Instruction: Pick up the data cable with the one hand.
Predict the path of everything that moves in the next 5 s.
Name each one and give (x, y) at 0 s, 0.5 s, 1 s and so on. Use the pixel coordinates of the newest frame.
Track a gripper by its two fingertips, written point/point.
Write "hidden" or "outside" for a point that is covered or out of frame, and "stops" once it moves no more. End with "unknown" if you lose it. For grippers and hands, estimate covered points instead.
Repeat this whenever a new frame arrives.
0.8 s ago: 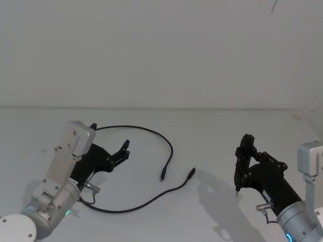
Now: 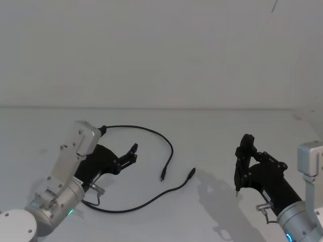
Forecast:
black data cable: (126, 168) (126, 168) (126, 168) (127, 169) (129, 169) (131, 169) (130, 167) (129, 160) (129, 158) (131, 161) (132, 163)
black electric screwdriver: (243, 162) (243, 162) (243, 162) (243, 162) (243, 162) (243, 162) (243, 160) (243, 160) (243, 162) (243, 162) (234, 138)
robot's left gripper: (108, 126)/(138, 145) (130, 142)/(155, 163) (150, 163)/(169, 188) (169, 187)/(182, 212) (178, 198)/(186, 215) (178, 200)/(182, 208) (178, 198)/(181, 203) (174, 178)/(175, 180) (174, 169)/(175, 171) (176, 176)/(177, 178) (177, 180)/(177, 182)
robot's right gripper: (240, 147)/(249, 145) (240, 147)/(249, 145) (240, 147)/(249, 145) (240, 147)/(249, 145) (240, 147)/(249, 145) (240, 147)/(249, 145) (240, 147)/(249, 145) (240, 147)/(249, 145) (240, 147)/(249, 145) (239, 146)/(249, 144) (233, 117)/(243, 115)

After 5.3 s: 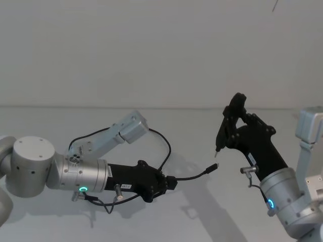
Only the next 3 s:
black electric screwdriver: (229, 123) (226, 121) (225, 125) (226, 127) (227, 129) (226, 133) (224, 135)
robot's right gripper: (228, 105)/(238, 104) (226, 105)/(236, 103) (224, 109)/(235, 107) (225, 112)/(235, 110) (227, 113)/(237, 111) (224, 117)/(234, 115) (222, 120)/(232, 118)

